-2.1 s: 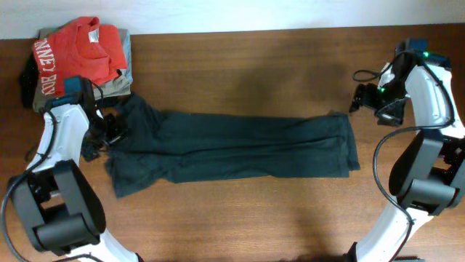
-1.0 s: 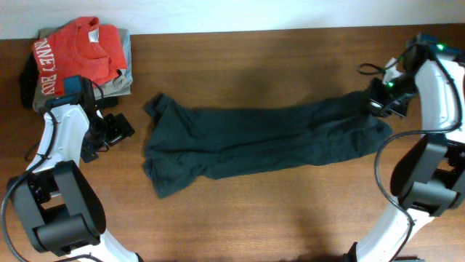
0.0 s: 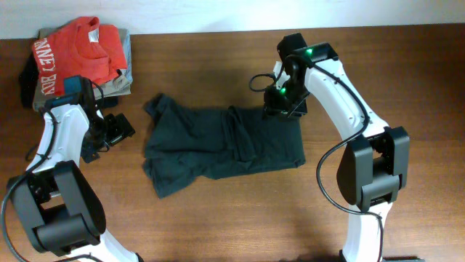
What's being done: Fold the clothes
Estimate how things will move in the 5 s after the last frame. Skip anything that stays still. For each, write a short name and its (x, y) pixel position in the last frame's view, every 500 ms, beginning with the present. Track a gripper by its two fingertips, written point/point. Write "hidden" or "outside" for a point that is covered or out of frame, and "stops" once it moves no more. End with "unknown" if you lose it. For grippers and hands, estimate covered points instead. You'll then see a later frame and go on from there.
dark Nike T-shirt: (220, 143) (220, 143) (219, 144) (218, 145) (218, 145) (219, 145) (212, 143) (198, 140) (209, 140) (220, 140) (227, 140)
robot's left gripper: (100, 155)/(129, 135) (102, 154)/(131, 135) (102, 154)/(131, 135) (102, 154)/(131, 134) (104, 152)/(133, 133) (142, 140)/(164, 129) (164, 138)/(164, 138) (184, 118)/(185, 118) (234, 125)/(251, 129) (158, 100)/(191, 97) (196, 131)/(210, 129)
robot's right gripper: (262, 117)/(276, 119) (246, 155)/(247, 155) (227, 154)/(231, 154) (246, 135)/(251, 135) (237, 139)/(258, 137) (338, 98)/(370, 110) (334, 100)/(366, 112) (288, 121)/(318, 126) (276, 132)/(303, 138) (302, 111)/(329, 123) (302, 112)/(329, 123)

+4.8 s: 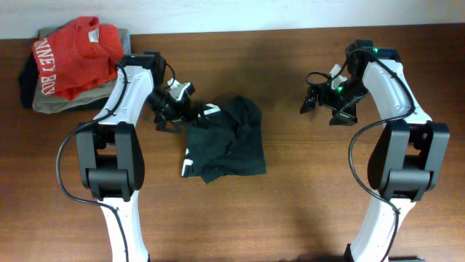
dark Nike T-shirt: (227, 140) (227, 141) (229, 143) (230, 144) (233, 144) (237, 143) (243, 140) (253, 143) (272, 146) stops
robot's left gripper: (182, 130)/(207, 125) (207, 129)/(207, 129) (236, 159)/(260, 164) (156, 120)/(184, 111) (158, 134)/(186, 125) stops
robot's right gripper: (302, 112)/(329, 123) (302, 111)/(329, 123) (300, 108)/(327, 120) (234, 115)/(263, 111) (236, 119)/(245, 117) (287, 106)/(291, 106) (273, 125)/(291, 125) (292, 147)/(294, 147) (309, 145)/(324, 144) (304, 159)/(333, 162) (292, 173)/(312, 178)

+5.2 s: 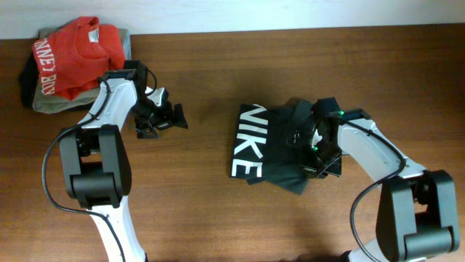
dark Nike T-shirt: (275, 146) (283, 148) (283, 148) (283, 148) (283, 148) (283, 149) (283, 149) (285, 149) (286, 149) (277, 142) (207, 99)
robot's left gripper: (159, 134)/(187, 125) (159, 134)/(187, 125) (173, 131)/(198, 124) (240, 116)/(241, 116) (261, 111)/(261, 111) (247, 110)/(249, 111) (198, 92)/(224, 91) (232, 144)/(256, 146) (248, 140)/(268, 139) (252, 140)/(253, 140) (173, 84)/(175, 85)
robot's right gripper: (306, 175)/(306, 175) (323, 188)/(327, 190) (310, 130)/(338, 141) (298, 134)/(298, 134) (295, 140)/(295, 140) (295, 140)/(295, 140) (301, 134)/(304, 135) (356, 80)/(388, 98) (376, 86)/(407, 106) stops

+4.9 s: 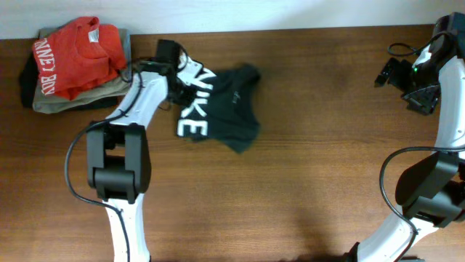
dark Nike T-shirt: (217, 106) (166, 71) (115, 36) (116, 35) (104, 33) (92, 36) (87, 43) (86, 46) stops
robot's left gripper: (189, 95)/(191, 96) (121, 33)/(123, 34) (81, 32)/(83, 32) (86, 30)/(88, 29) (69, 22)/(72, 22) (45, 24)/(47, 23) (33, 48)/(37, 46) (23, 45)/(39, 38) (69, 40)/(80, 36) (50, 30)/(63, 27) (52, 49)/(61, 46)

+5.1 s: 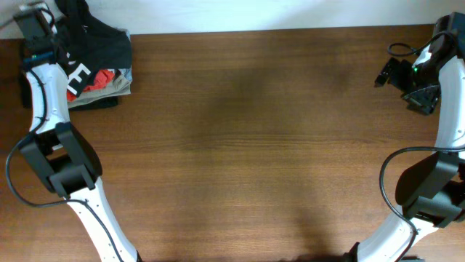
robot's left gripper: (48, 33)/(58, 30) (93, 39)/(107, 36) (57, 42)/(99, 33) (71, 109)/(116, 98) (107, 154)/(153, 155) (122, 157)/(164, 164) (120, 168)/(157, 166) stops
robot's right gripper: (376, 86)/(407, 106) (376, 86)/(407, 106) (376, 85)/(407, 106) (376, 85)/(407, 106) (376, 85)/(408, 106) (376, 85)/(407, 106) (376, 85)/(407, 106) (376, 85)/(407, 106) (381, 76)/(414, 97) (378, 88)/(423, 104) (333, 158)/(367, 160)

